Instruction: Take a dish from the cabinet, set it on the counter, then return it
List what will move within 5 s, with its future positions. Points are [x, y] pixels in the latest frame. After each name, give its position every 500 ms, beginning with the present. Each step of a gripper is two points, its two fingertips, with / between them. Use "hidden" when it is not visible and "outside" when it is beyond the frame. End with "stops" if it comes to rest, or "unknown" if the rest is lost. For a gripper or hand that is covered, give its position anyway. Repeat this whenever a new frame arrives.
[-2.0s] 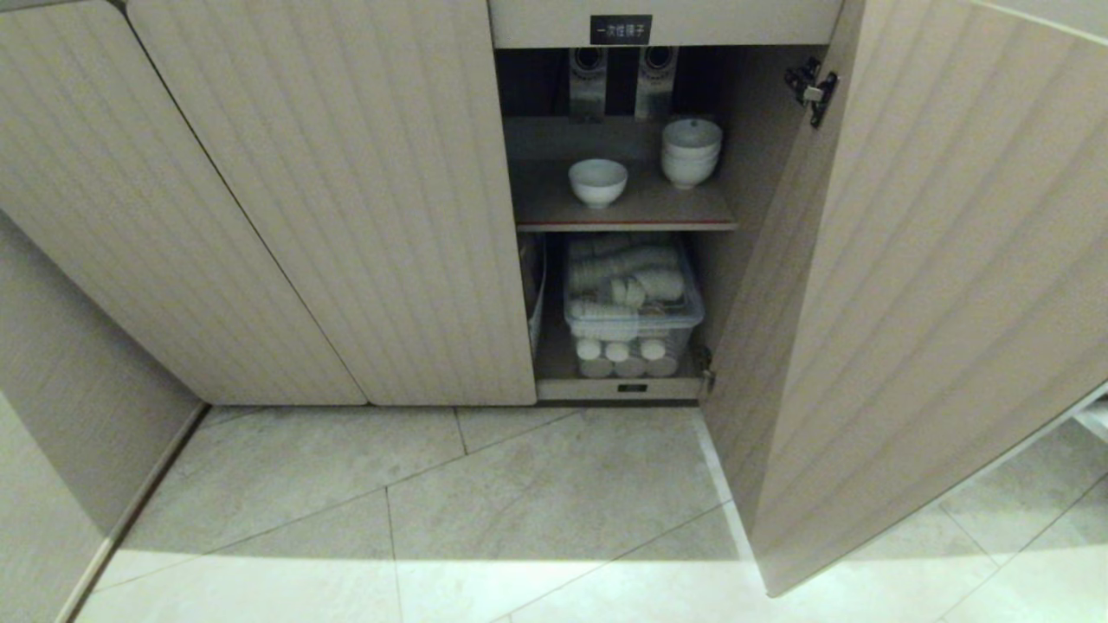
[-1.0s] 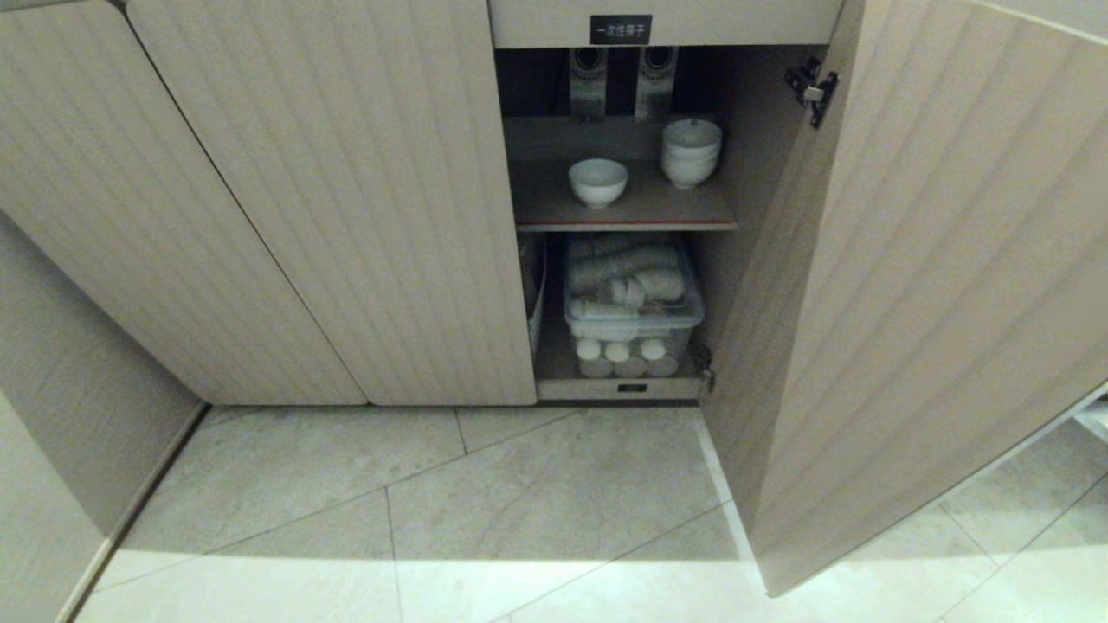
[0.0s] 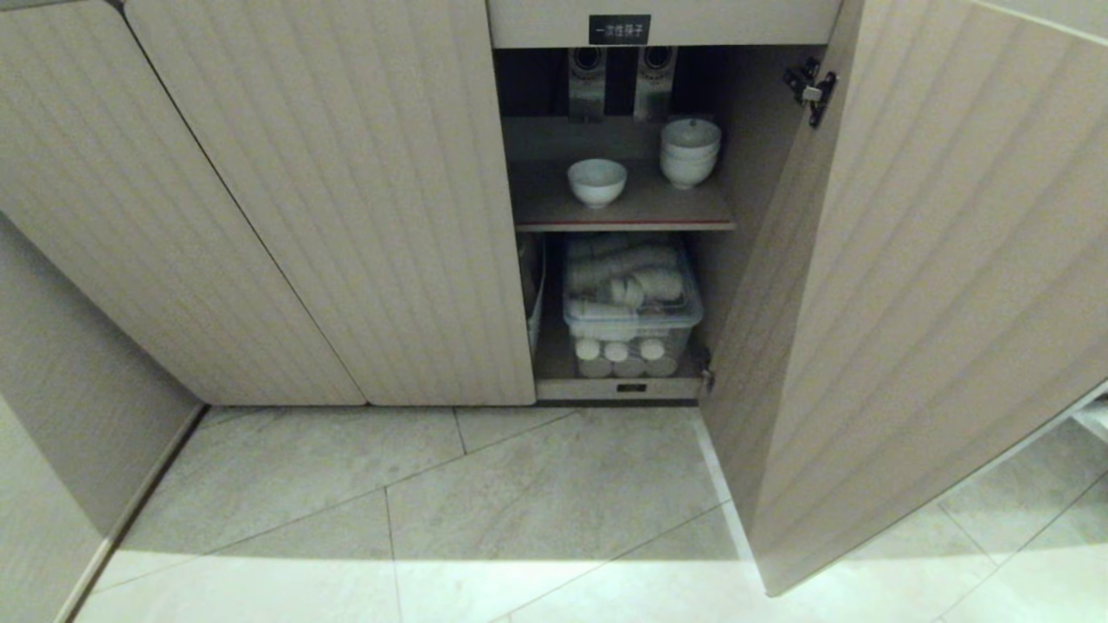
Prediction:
white bowl: [597, 182] [628, 182] [659, 183] [687, 183] [687, 183] [687, 183] [691, 191] [705, 220] [719, 251] [742, 293] [755, 316]

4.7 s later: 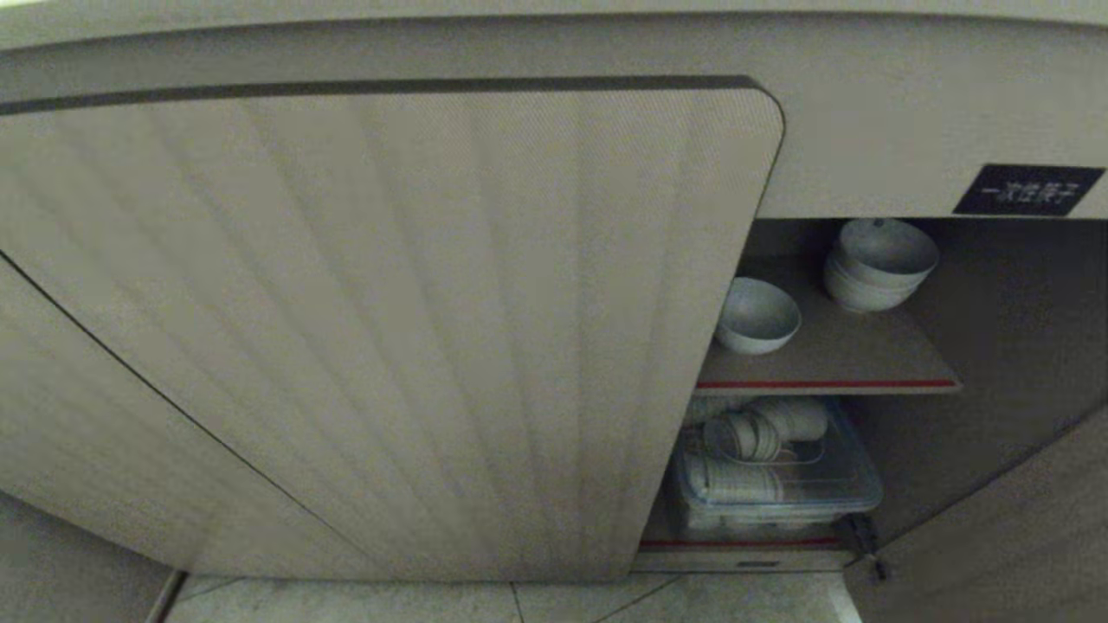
robot's right gripper: outside outside outside outside outside outside outside outside outside [925, 577]/[926, 575] [876, 484]/[878, 483]

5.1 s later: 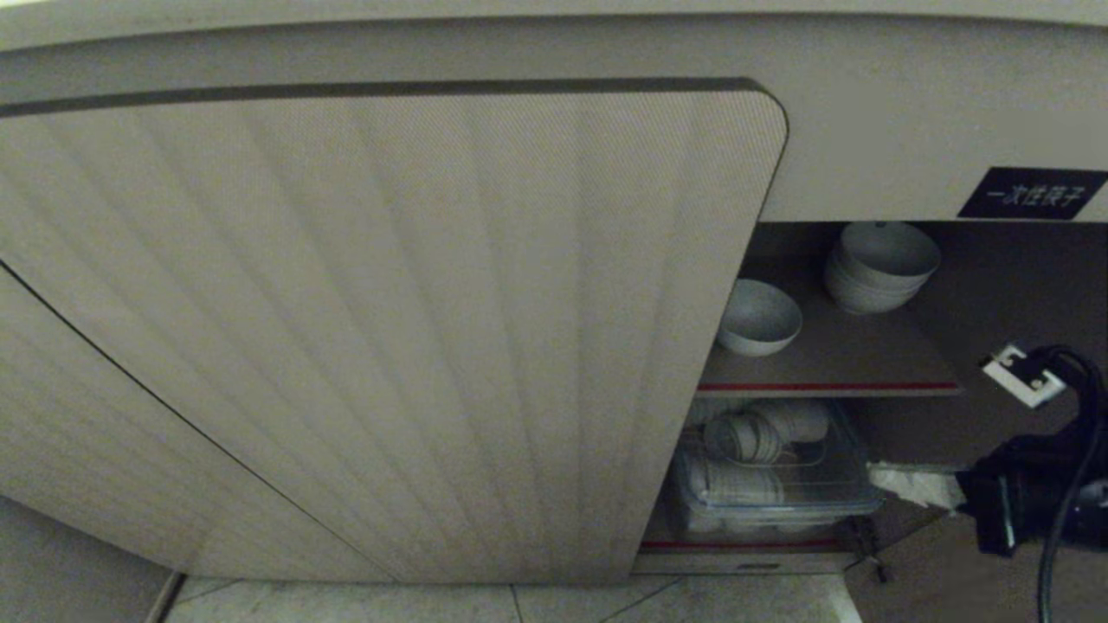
robot's right gripper: [872, 473]/[874, 472] [848, 437]/[850, 436] [817, 409]/[819, 409] [817, 384]/[819, 384] [822, 370]/[824, 370] [828, 365]/[831, 365] [831, 358]/[834, 358] [828, 347]/[831, 347] stops

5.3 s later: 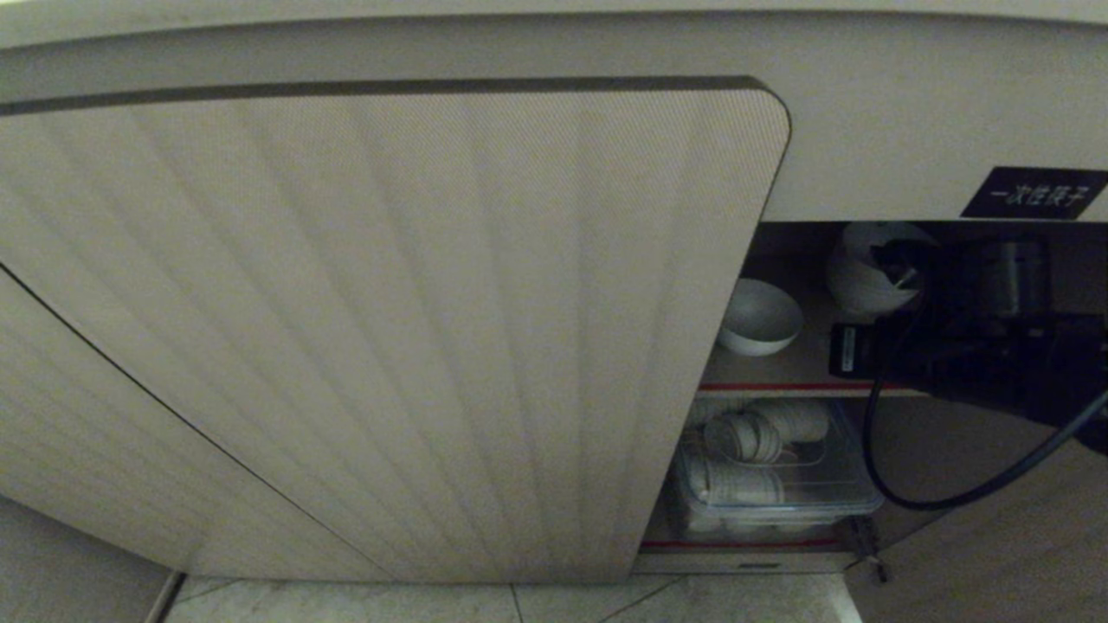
robot's right gripper: [824, 339]/[826, 339] [823, 341]/[826, 341] [818, 341]/[831, 341] [798, 337]/[851, 338] [787, 332]/[856, 336] [777, 327]/[849, 333] [768, 323]/[841, 332] [761, 321]/[833, 331] [751, 317]/[821, 327] stops

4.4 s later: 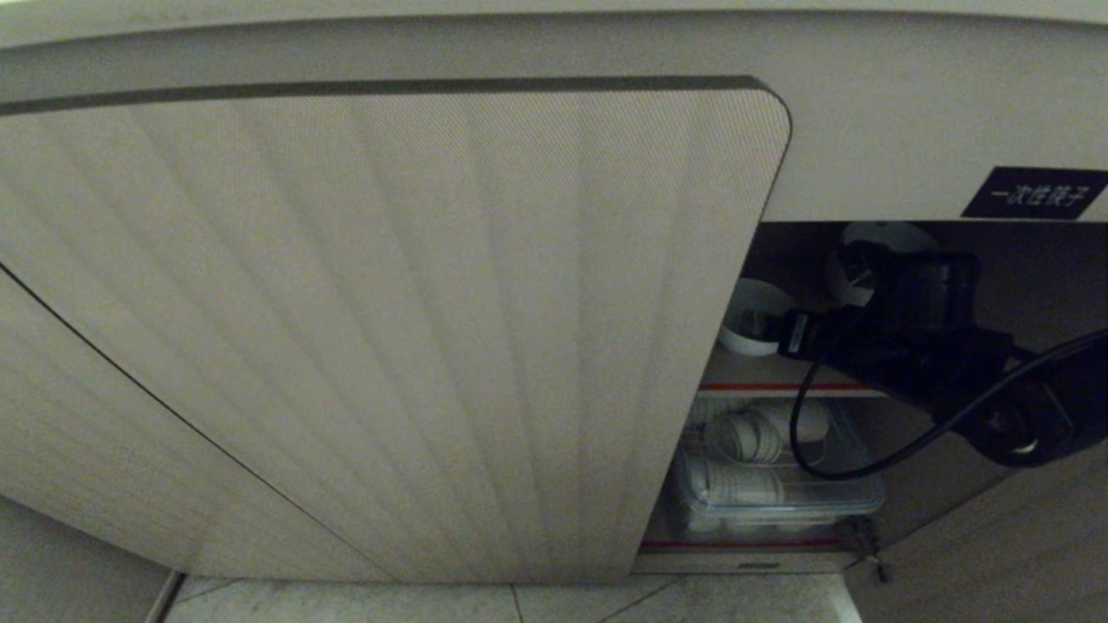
white bowl: [753, 318] [753, 318] [753, 318] [753, 318] [747, 318] [736, 311] [737, 311] [742, 320] [749, 328] [755, 334] [758, 352]
robot's right gripper: [746, 315]/[815, 324] [745, 314]/[815, 323] [745, 316]/[814, 324] [742, 314]/[811, 323] [753, 316]/[793, 322] [771, 314]/[773, 314] [771, 314]/[774, 314] [775, 322]/[778, 322] [781, 331]/[784, 331] [788, 333]/[791, 333] [797, 356]/[800, 356]

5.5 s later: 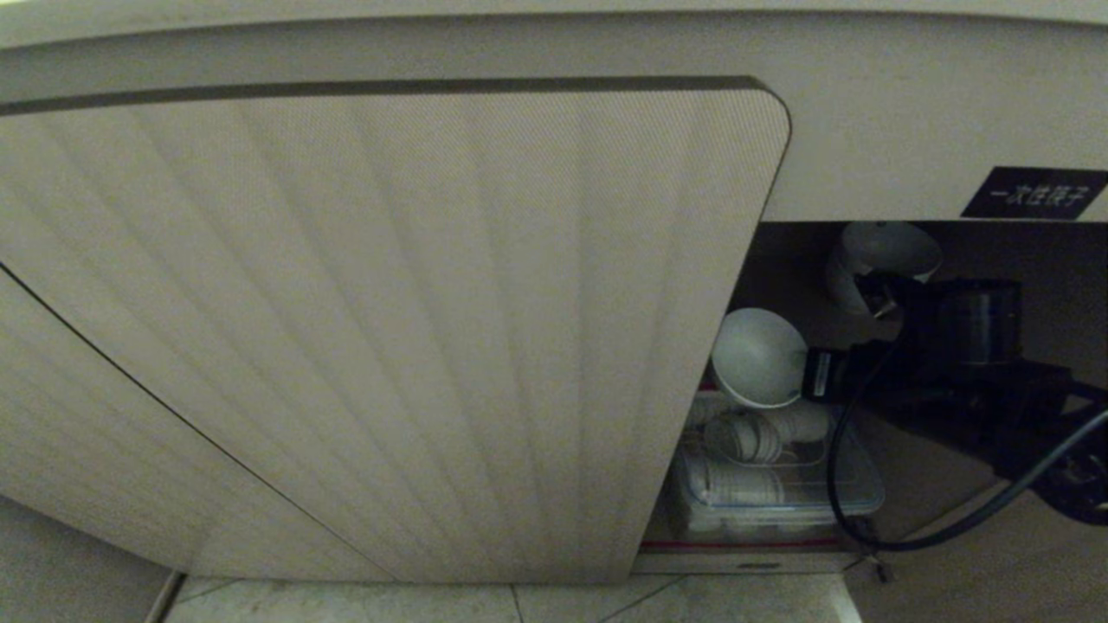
white bowl: [760, 356] [768, 370] [779, 388] [792, 418] [806, 465] [817, 525] [831, 575] [849, 611] [867, 621] [887, 621] [899, 621]
robot's right gripper: [798, 357]/[801, 357] [808, 368]/[811, 368] [817, 382]/[821, 382] [828, 408]/[831, 408] [840, 444]/[842, 444] [850, 494]/[853, 493] [853, 558]/[855, 556] [868, 599]/[869, 596] [894, 595]/[896, 592] [908, 619]/[909, 615] outside

